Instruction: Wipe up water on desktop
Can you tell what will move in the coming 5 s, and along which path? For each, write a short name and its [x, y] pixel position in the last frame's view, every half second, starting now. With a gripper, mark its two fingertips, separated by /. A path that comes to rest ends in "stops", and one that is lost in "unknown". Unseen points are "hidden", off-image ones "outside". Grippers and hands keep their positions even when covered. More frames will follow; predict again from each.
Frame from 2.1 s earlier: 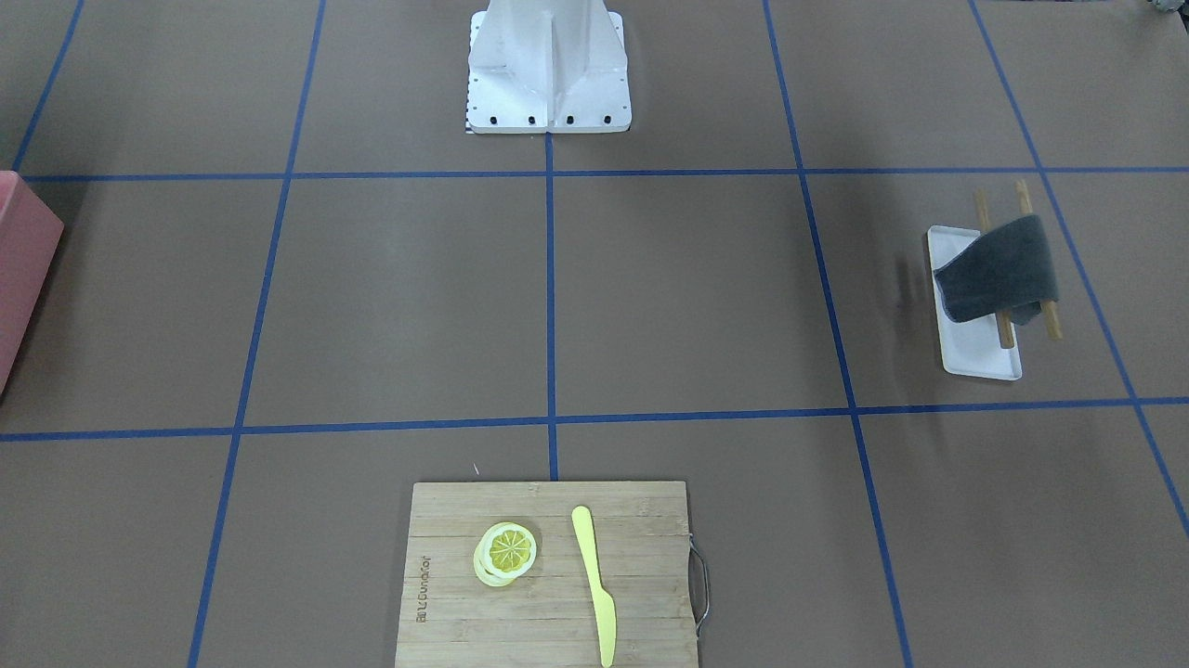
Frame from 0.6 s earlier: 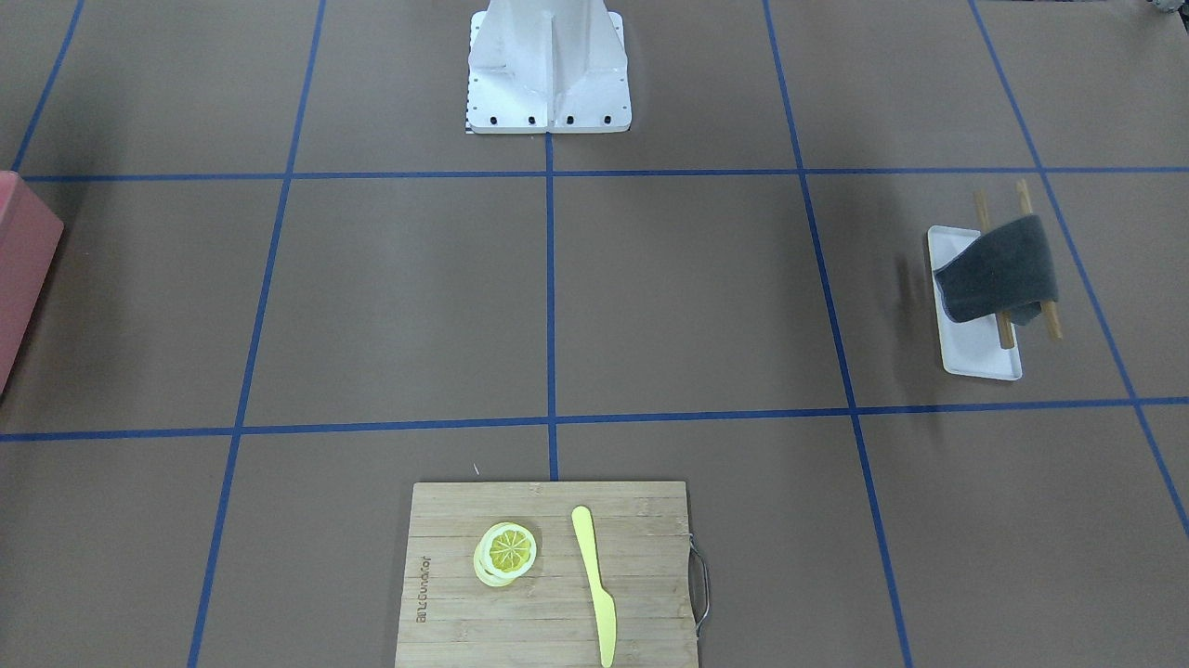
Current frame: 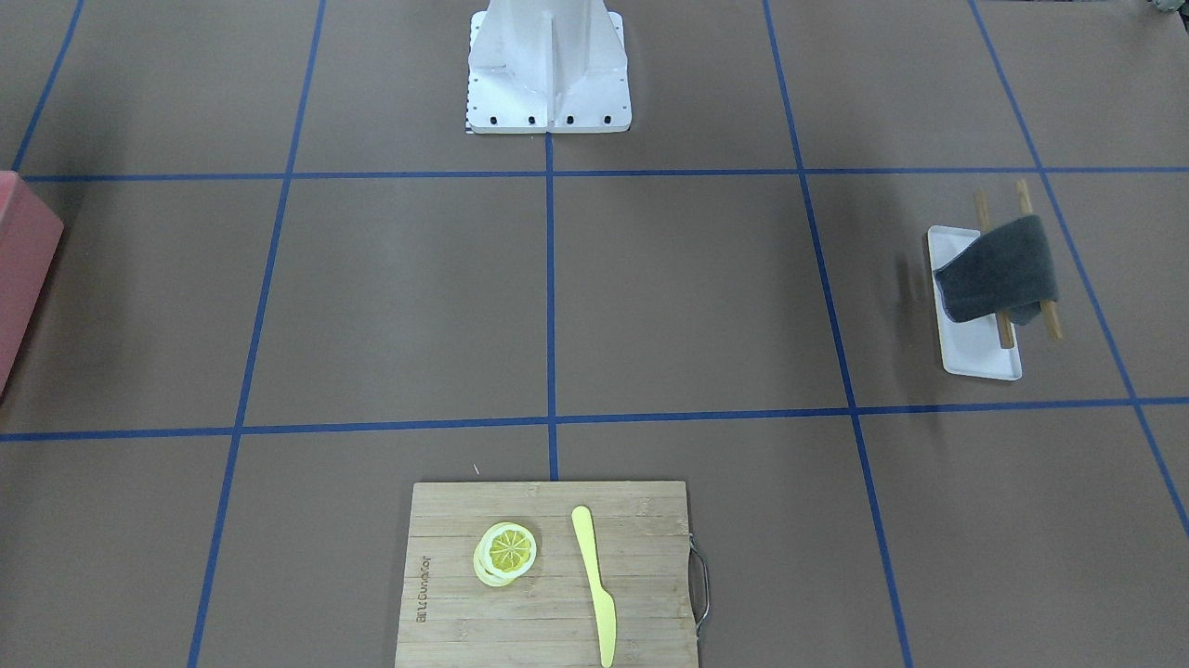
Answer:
dark gray cloth: [998, 271] [998, 271] [998, 271] [997, 271] [995, 270] [993, 269] [1019, 281] [1055, 299] [1048, 316] [895, 332] [768, 323]
robot's left gripper: outside outside/[1176, 271] [1128, 286]/[1063, 269] [1076, 286]/[1035, 273] [1058, 285]/[1049, 283] [1056, 284]/[1052, 283] [1064, 275]/[1062, 275] [1138, 276]/[1137, 275] [1140, 306]/[1139, 306] [980, 322]/[979, 322] [782, 328]/[781, 328]
robot's right gripper: outside outside outside outside outside outside outside outside outside outside [104, 260]/[2, 294]

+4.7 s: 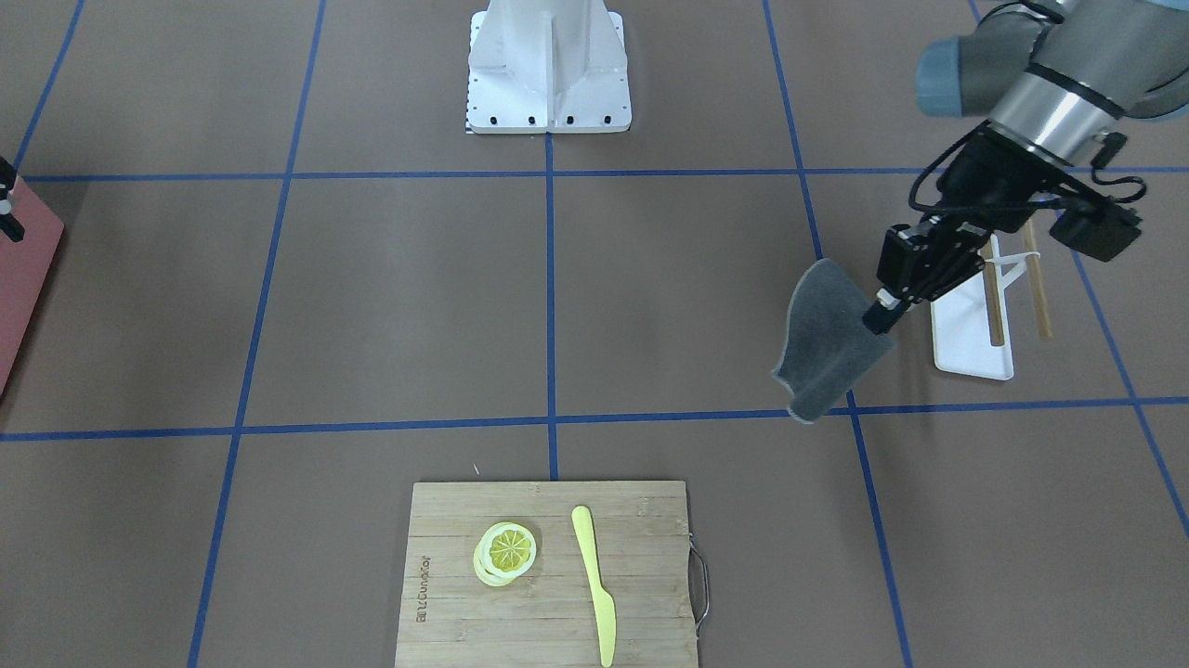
dark gray cloth: [829, 340] [721, 311] [614, 282] [507, 254] [470, 219] [463, 215] [460, 216] [461, 220] [469, 228] [452, 262] [421, 310]
robot's left gripper: [893, 327]/[891, 327] [707, 316]/[705, 316] [596, 280]/[595, 280] [526, 234]/[524, 234] [481, 195]/[479, 195] [472, 186]/[471, 186] [474, 187]/[472, 187] [478, 189]/[476, 188] [504, 208]/[503, 208] [533, 215]/[513, 211] [663, 235]/[593, 219]
robot's right gripper: [7, 236]/outside [185, 270]/[87, 300] [348, 266]/[261, 293] [419, 253]/[341, 274] [452, 237]/[377, 255] [457, 235]/[399, 250] [433, 245]/[431, 245] [432, 244]/[431, 244] [432, 236]/[432, 236] [432, 233]/[432, 233] [417, 238]/[416, 238]

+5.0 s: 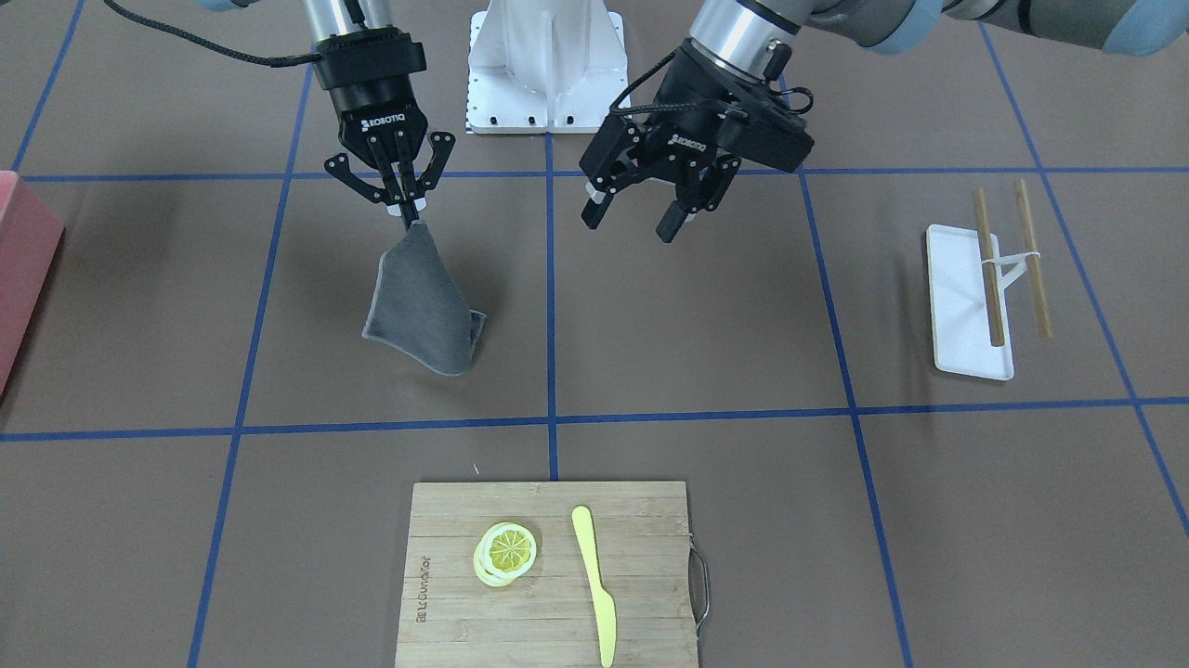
dark gray cloth: [422, 310] [388, 336] [362, 353] [350, 353] [376, 351] [422, 350] [467, 348] [449, 336] [391, 318] [333, 302] [276, 299]
robot's left gripper: [661, 235]/[592, 219] [873, 255]/[792, 236] [1170, 273]/[1067, 252] outside stops
robot's right gripper: [417, 237]/[417, 238] [365, 266]/[365, 266] [299, 290]/[298, 290] [252, 285]/[252, 285] [275, 259]/[275, 259] [390, 264]/[389, 264] [524, 304]/[524, 304] [608, 292]/[608, 292] [448, 269]/[448, 269] [233, 257]/[233, 257] [176, 253]/[175, 253]

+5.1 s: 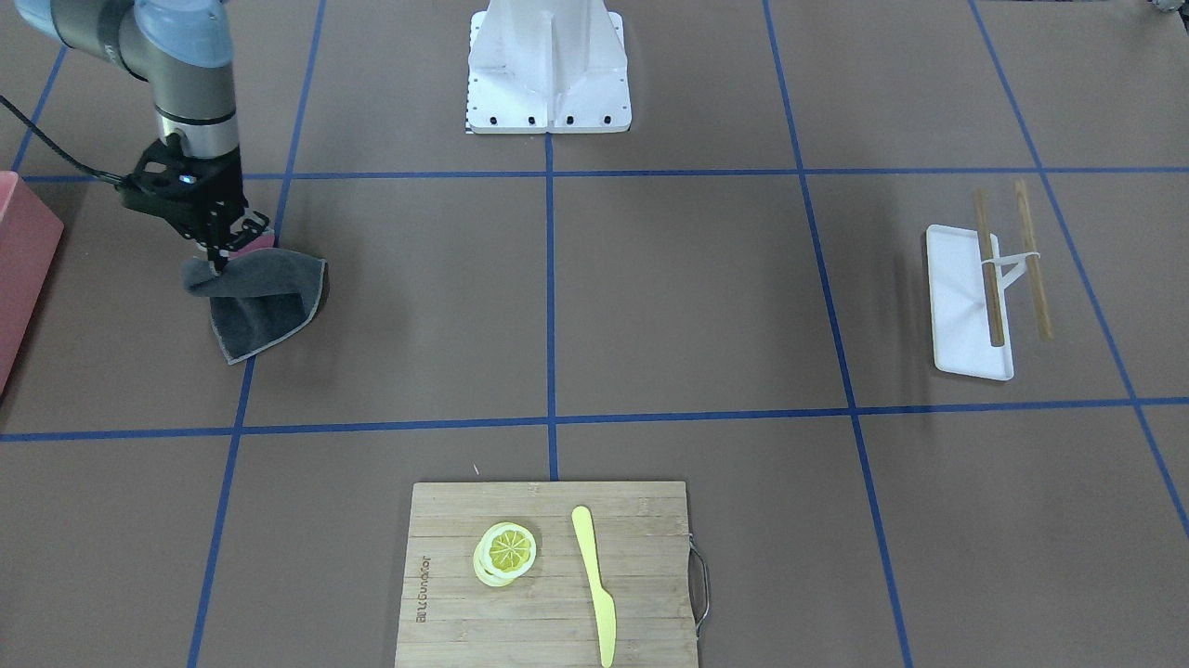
dark gray cloth: [260, 299] [359, 304] [454, 308] [465, 308] [442, 301] [365, 285] hidden hidden hidden hidden hidden
robot's right gripper: [221, 269]/[221, 269] [432, 290]/[431, 290] [552, 265]/[551, 265] [536, 271]/[536, 271] [402, 243]/[402, 243] [281, 224]/[280, 224] [174, 231]/[174, 231] outside outside outside outside

